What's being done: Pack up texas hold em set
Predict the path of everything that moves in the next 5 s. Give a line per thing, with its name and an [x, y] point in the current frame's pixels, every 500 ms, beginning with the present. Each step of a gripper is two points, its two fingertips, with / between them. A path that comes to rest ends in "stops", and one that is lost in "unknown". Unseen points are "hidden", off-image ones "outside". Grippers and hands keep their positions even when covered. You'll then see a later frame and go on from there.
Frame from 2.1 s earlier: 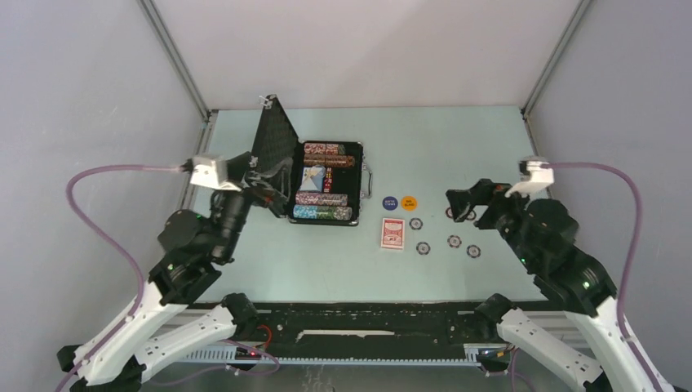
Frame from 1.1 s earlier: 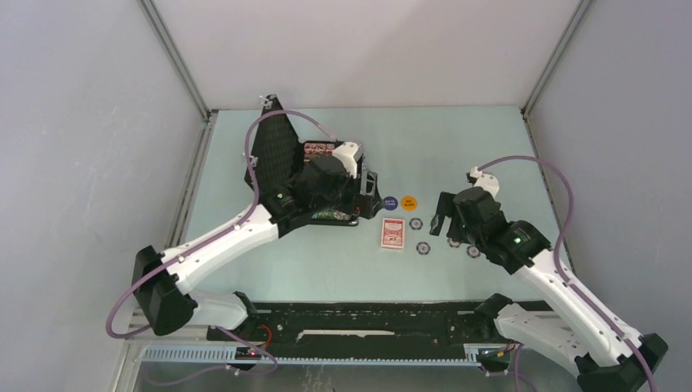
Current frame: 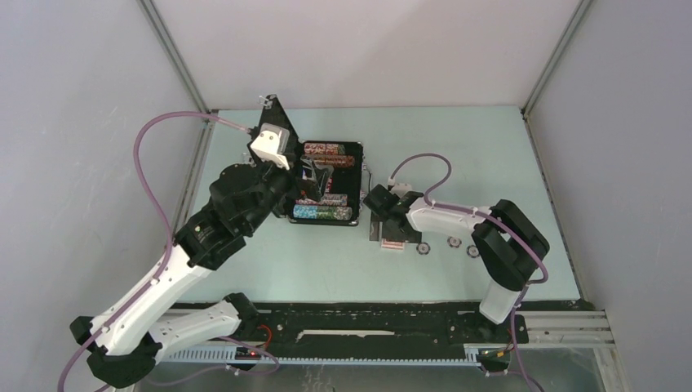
red card deck: [393, 234] [393, 234] [390, 224] [387, 215] [367, 184] [345, 164] [346, 170] [343, 174] [342, 178] stops
robot's left gripper: [297, 155]/[331, 166] [298, 155]/[332, 166] [291, 154]/[325, 165] [292, 154]/[326, 166] [269, 114]/[307, 123] [264, 129]/[302, 139] [270, 128]/[309, 138] [280, 140]/[318, 152] stops
robot's right gripper: [380, 238]/[408, 240] [383, 234]/[410, 237] [385, 233]/[406, 236] [381, 224]/[402, 228] [354, 168]/[375, 172] [335, 160]/[354, 163] [338, 169]/[357, 171] [335, 174]/[354, 175] [337, 178]/[356, 179] stops

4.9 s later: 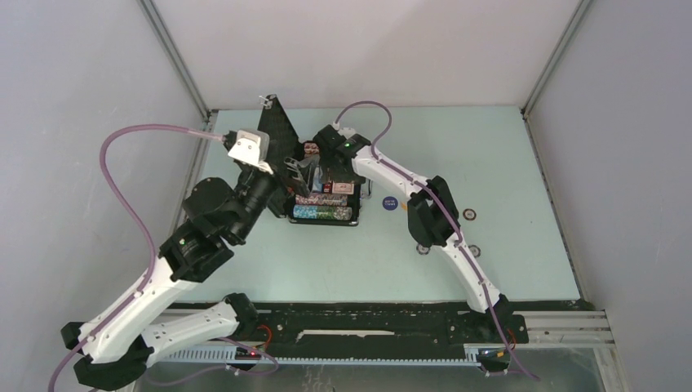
robot's left gripper: [279, 141]/[317, 154] [276, 149]/[313, 161] [280, 151]/[317, 164] [351, 178]/[381, 190] [388, 185]/[414, 197] [387, 197]/[407, 210] [381, 195]/[400, 207] [384, 197]/[400, 207] [382, 198]/[399, 208] [384, 200]/[396, 207] [385, 199]/[394, 205]
robot's right gripper: [331, 181]/[357, 181] [339, 179]/[363, 179] [378, 200]/[407, 201] [430, 152]/[456, 164] [447, 161]/[472, 171] [452, 155]/[477, 165] stops

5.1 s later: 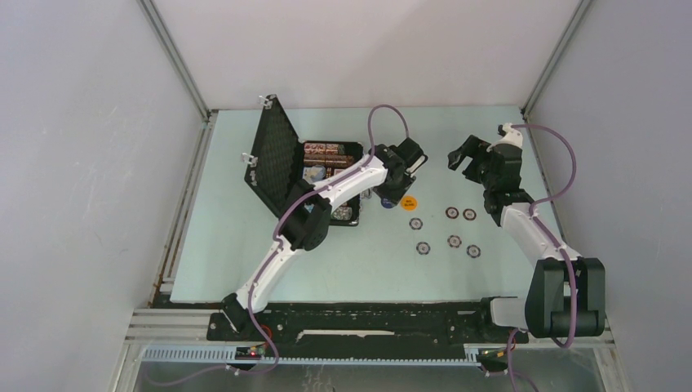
robot's left gripper: [384, 198]/[393, 204] [381, 196]/[397, 206] [380, 197]/[396, 207] [383, 198]/[394, 205] [378, 213]/[387, 219] [377, 207]/[395, 218] [350, 171]/[377, 190] [314, 170]/[344, 189] [308, 164]/[340, 182] [309, 163]/[342, 181] [302, 161]/[336, 178]
robot's right gripper: [452, 154]/[476, 164] [450, 155]/[474, 165] [450, 155]/[474, 165] [449, 155]/[473, 165] [449, 155]/[472, 165] [453, 158]/[476, 169] [434, 169]/[459, 179] [391, 183]/[417, 186] [376, 198]/[400, 197] stops

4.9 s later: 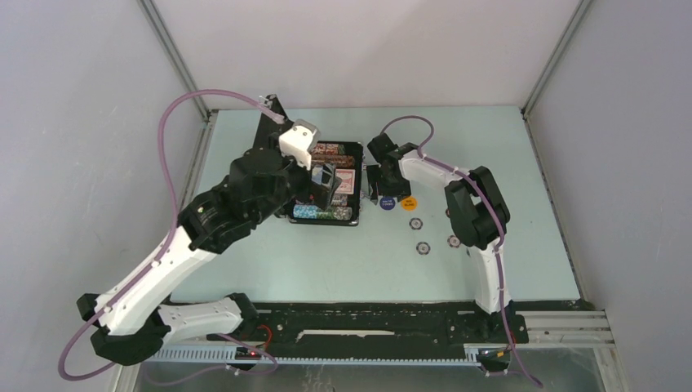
blue small blind button: [387, 203] [387, 203] [387, 203] [386, 203] [372, 191] [354, 176] [346, 172] [345, 175] stops
robot's left gripper: [307, 161]/[340, 179] [285, 167]/[321, 182] [267, 166]/[305, 177] stops
robot's right gripper: [377, 202]/[397, 200] [377, 203]/[397, 201] [379, 203]/[395, 201] [380, 203]/[394, 202] [381, 201]/[395, 200] [356, 174]/[370, 172] [342, 179]/[357, 176] stops

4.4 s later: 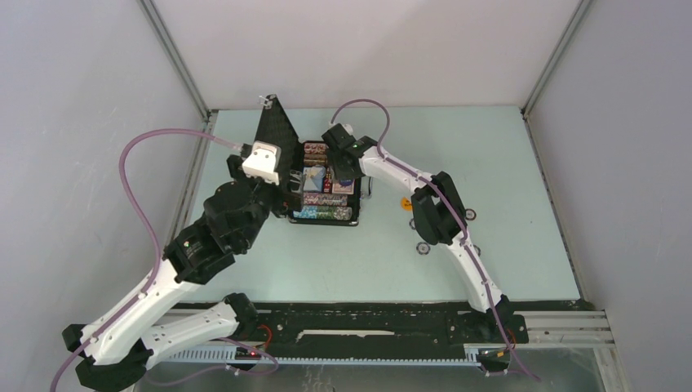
orange big blind button: [409, 203] [409, 203] [409, 203] [409, 203] [409, 203] [409, 203] [408, 203] [406, 204] [405, 204] [397, 202] [375, 196]
robot's left gripper: [265, 165]/[303, 175] [266, 165]/[304, 175] [268, 165]/[306, 176] [275, 169]/[312, 180] [281, 160]/[318, 173] [280, 173]/[315, 186] stops
robot's right gripper: [340, 179]/[354, 176] [341, 176]/[354, 173] [335, 175]/[356, 170] [363, 179]/[390, 175] [388, 195]/[413, 193] [397, 201]/[421, 201] [398, 201]/[417, 201] [398, 202]/[415, 202] [398, 203]/[413, 203] [392, 203]/[406, 202] [357, 178]/[371, 175]

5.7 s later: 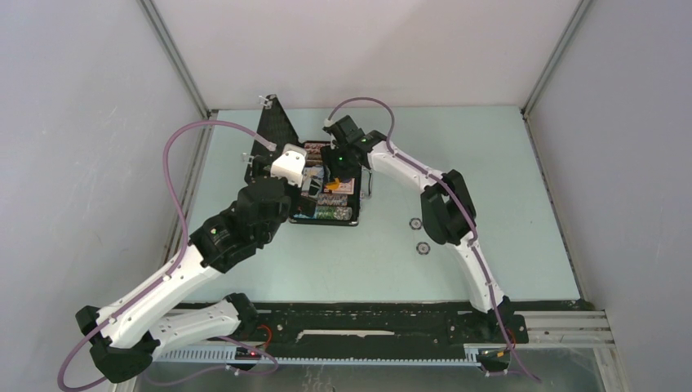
robot's left gripper: [279, 172]/[315, 185] [279, 172]/[315, 185] [279, 172]/[314, 185] [279, 172]/[314, 185] [278, 172]/[314, 185] [277, 172]/[313, 184] [277, 172]/[313, 184] [277, 172]/[313, 184] [277, 172]/[313, 185] [283, 175]/[318, 187] [311, 171]/[342, 175]
robot's right gripper: [327, 183]/[339, 180] [328, 184]/[341, 181] [329, 181]/[343, 179] [329, 182]/[346, 178] [328, 180]/[341, 177] [314, 179]/[324, 178] [315, 182]/[324, 181] [318, 183]/[327, 182] [330, 181]/[348, 178] [386, 187]/[407, 189] [413, 197]/[439, 200]

